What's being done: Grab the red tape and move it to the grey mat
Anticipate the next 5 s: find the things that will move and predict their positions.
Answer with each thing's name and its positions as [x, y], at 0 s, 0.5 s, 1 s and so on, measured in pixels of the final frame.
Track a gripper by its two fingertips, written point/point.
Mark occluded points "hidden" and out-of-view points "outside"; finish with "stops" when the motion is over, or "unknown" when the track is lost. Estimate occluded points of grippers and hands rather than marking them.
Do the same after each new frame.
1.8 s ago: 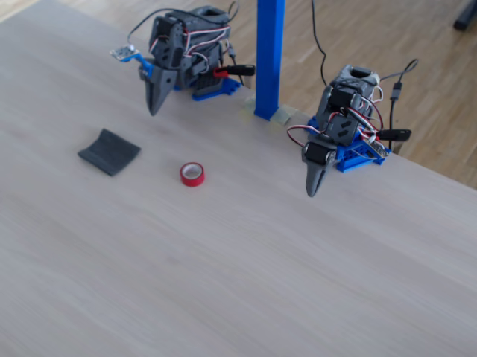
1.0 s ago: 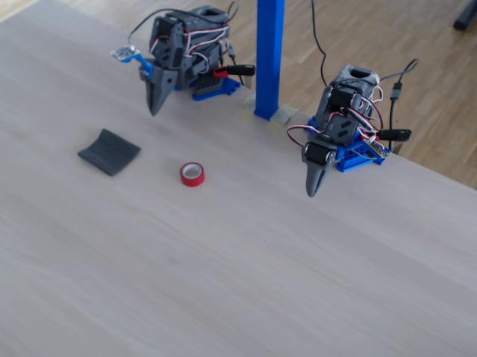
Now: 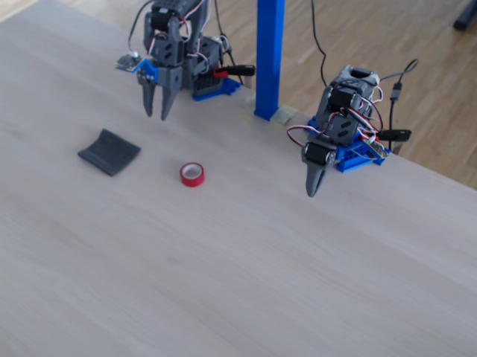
left gripper: [149, 116]/[163, 120] [145, 126]/[160, 129] [152, 139]/[168, 141] [159, 153]/[176, 154] [163, 160]/[180, 161] [163, 169]/[180, 171] [163, 172]/[180, 174] [169, 168]/[186, 169] [179, 166]/[196, 166] stops

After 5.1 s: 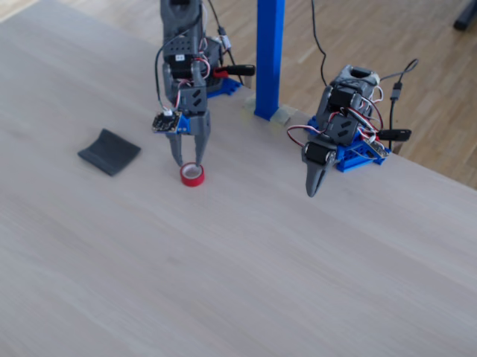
red tape roll: [192, 174] [192, 174] [192, 174] [191, 175] [190, 174] [180, 164] [157, 145] [131, 128] [114, 125] [103, 130] [100, 141]
left gripper: [180, 166]/[198, 167] [168, 167]/[185, 169] [170, 170]/[186, 173] [175, 173]/[186, 175] [178, 174]/[185, 174] [167, 164]/[174, 164] [144, 144]/[152, 144] [119, 125]/[127, 126] [103, 120]/[110, 123] [93, 124]/[99, 127] [89, 136]/[97, 139]

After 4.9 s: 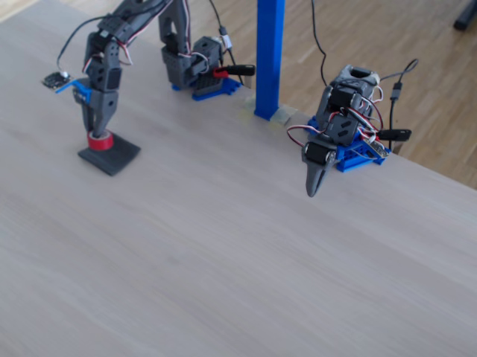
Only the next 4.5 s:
red tape roll: [100, 140] [101, 148] stops
left gripper: [89, 135]/[96, 138] [92, 142]/[98, 147] [92, 144]/[101, 150] [85, 132]/[96, 138] [85, 121]/[97, 125] [115, 109]/[117, 112] [124, 112]/[126, 115] [132, 115]/[135, 118] [146, 115]/[148, 117] [152, 114]/[154, 116]

